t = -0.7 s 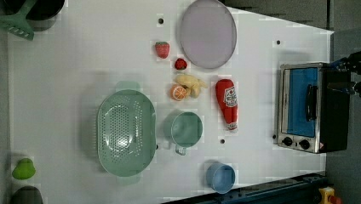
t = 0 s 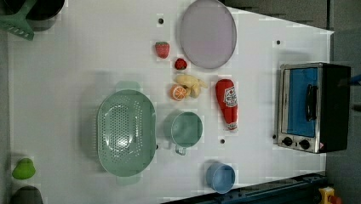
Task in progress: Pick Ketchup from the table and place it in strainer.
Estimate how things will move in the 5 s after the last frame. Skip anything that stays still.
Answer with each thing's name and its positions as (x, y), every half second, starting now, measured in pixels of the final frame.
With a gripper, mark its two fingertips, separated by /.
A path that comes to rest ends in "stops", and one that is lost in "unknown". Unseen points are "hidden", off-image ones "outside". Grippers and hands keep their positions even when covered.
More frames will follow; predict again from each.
red plush ketchup bottle: (227, 103) (227, 103) (227, 103) (227, 103) (227, 103) (226, 104) (233, 108) (278, 104) (229, 116) (176, 129) (136, 136)
robot gripper: (339, 83)/(353, 107) (294, 90)/(303, 100) (255, 96)/(261, 96) (239, 101)/(246, 102) (225, 106)/(233, 107) (217, 108)/(223, 109) (225, 112)/(230, 112) (265, 107)/(270, 108) (215, 118)/(222, 119) (162, 129)/(170, 130) (121, 135)/(131, 135)

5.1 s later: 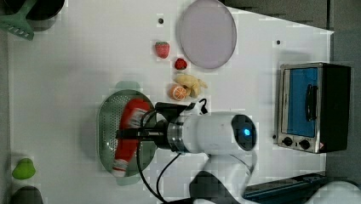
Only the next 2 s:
robot gripper: (116, 134)/(126, 134) (140, 120)/(157, 123) (222, 88)/(246, 106) (292, 91)/(307, 115) (339, 94)/(349, 122)

